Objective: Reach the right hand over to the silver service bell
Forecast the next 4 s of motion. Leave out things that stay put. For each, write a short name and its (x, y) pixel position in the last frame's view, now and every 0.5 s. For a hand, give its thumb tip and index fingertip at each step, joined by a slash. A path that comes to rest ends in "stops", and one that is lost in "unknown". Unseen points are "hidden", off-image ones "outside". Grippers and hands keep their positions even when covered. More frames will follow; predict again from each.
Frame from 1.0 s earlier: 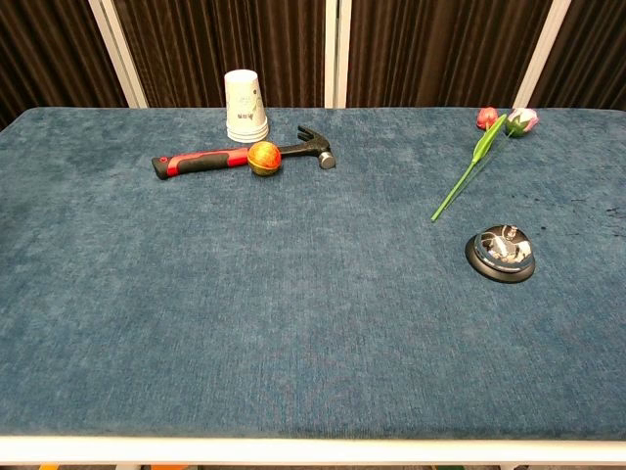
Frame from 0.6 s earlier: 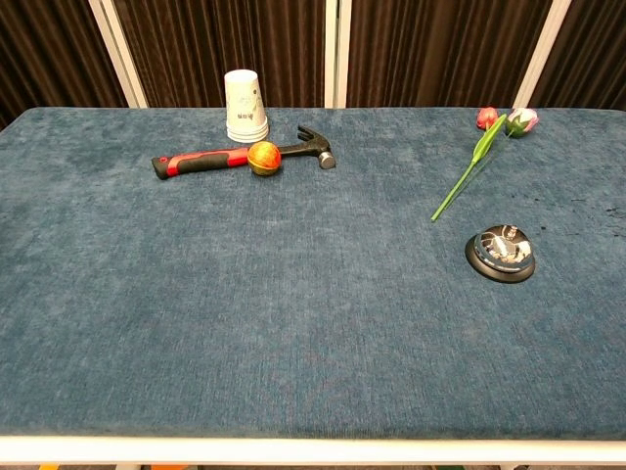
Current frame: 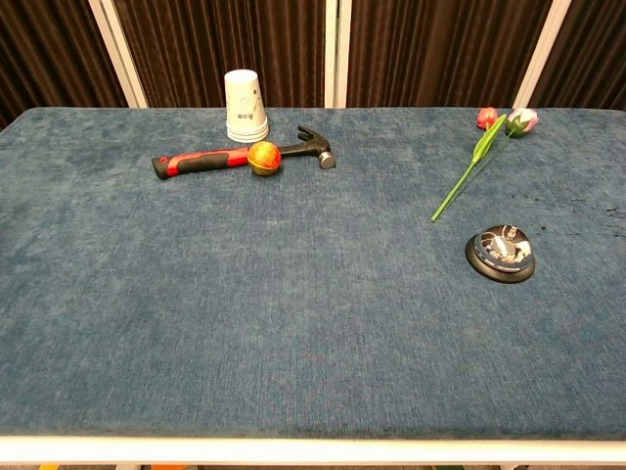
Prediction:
five-fingered robot hand: outside (592, 250)/(535, 202) (565, 256)/(512, 212) (560, 263)/(507, 221) (565, 265)/(512, 219) (568, 256)/(515, 210) (568, 261)/(515, 216) (569, 274)/(516, 232) outside

